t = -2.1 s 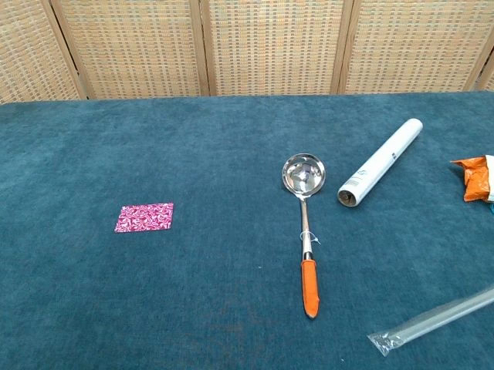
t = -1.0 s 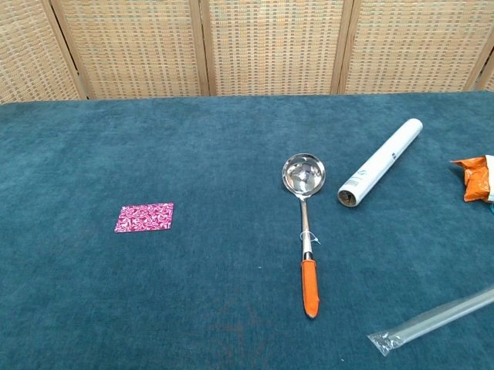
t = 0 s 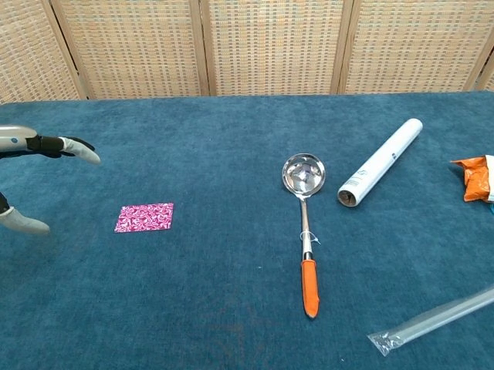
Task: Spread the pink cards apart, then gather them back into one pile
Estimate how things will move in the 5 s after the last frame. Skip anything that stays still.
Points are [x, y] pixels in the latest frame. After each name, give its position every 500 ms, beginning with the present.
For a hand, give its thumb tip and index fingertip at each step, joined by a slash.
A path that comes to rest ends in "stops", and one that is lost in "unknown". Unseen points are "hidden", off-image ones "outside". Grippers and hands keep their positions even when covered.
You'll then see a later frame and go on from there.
pink patterned card: [144, 217] [144, 217] [144, 217] [144, 218] [143, 221] [141, 233] [143, 249] [145, 262] stops
pink patterned card: [144, 217] [144, 217] [144, 217] [144, 218] [144, 218] [144, 220] [144, 222] [144, 224] [143, 224] [132, 225] [106, 229]
silver robot hand: [48, 230]/[99, 161] [94, 247]/[133, 192] [127, 256]/[160, 211] [136, 260]/[165, 218] [135, 272]/[166, 227] [126, 292]/[163, 243] [119, 319]/[165, 262] [117, 333]/[167, 271] [140, 288]/[174, 235] [127, 293]/[163, 241] [92, 297]/[133, 245]

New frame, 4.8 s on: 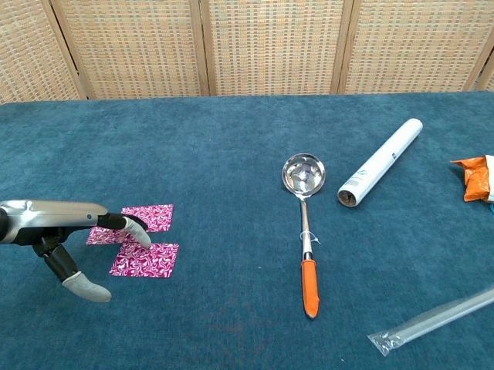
pink patterned card: [117, 228] [90, 231] [90, 231] [94, 230] [79, 232] stops
silver robot hand: [109, 298]/[148, 246] [68, 297]/[111, 244] [50, 288]/[95, 236] [77, 294]/[119, 243] [55, 291]/[100, 238] [38, 228]/[77, 179] [40, 204]/[68, 165] [77, 212]/[101, 175] [115, 218]/[134, 185] [134, 224]/[151, 192] [140, 231]/[155, 198]

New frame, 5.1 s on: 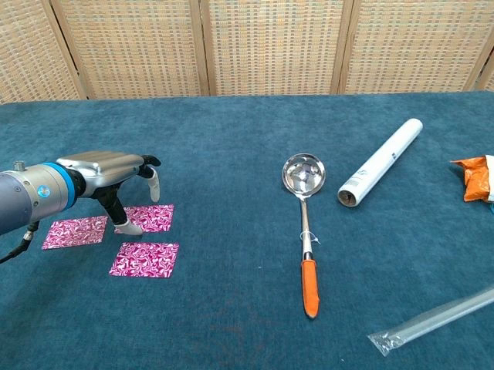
pink patterned card: [145, 219] [145, 219] [145, 219] [145, 219] [147, 218] [147, 216] [146, 228] [144, 244] [144, 256] [144, 261] [144, 261]
silver robot hand: [140, 232]/[155, 200] [140, 234]/[153, 202] [140, 235]/[153, 204] [141, 235]/[153, 204] [141, 234]/[154, 204] [140, 229]/[153, 203] [136, 240]/[152, 214] [133, 258]/[152, 228] [132, 272]/[153, 237] [123, 268]/[150, 225] [87, 241]/[111, 199]

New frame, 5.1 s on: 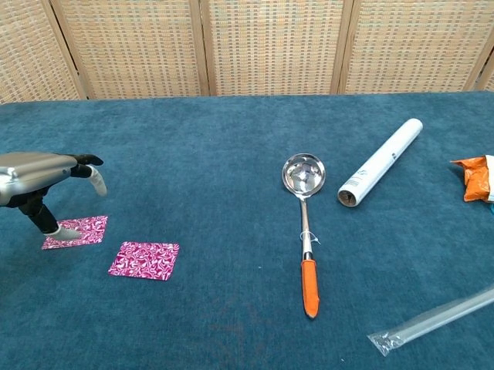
pink patterned card: [75, 232] [75, 232] [75, 232] [75, 232] [75, 232] [75, 232] [75, 232] [77, 233] [90, 229] [119, 238] [139, 254]
silver robot hand: [79, 235]/[103, 193] [72, 244]/[93, 207] [70, 247]/[91, 212] [71, 249]/[90, 215] [72, 248]/[90, 215] [73, 247]/[91, 216] [74, 247]/[92, 216] [75, 247]/[92, 216] [86, 244]/[104, 214] [111, 254]/[134, 221] [130, 270]/[159, 231]

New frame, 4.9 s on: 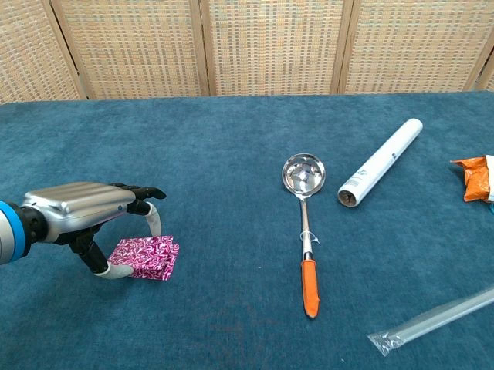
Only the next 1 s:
silver robot hand: [131, 270]/[157, 236] [127, 271]/[166, 212] [36, 212]/[63, 146]

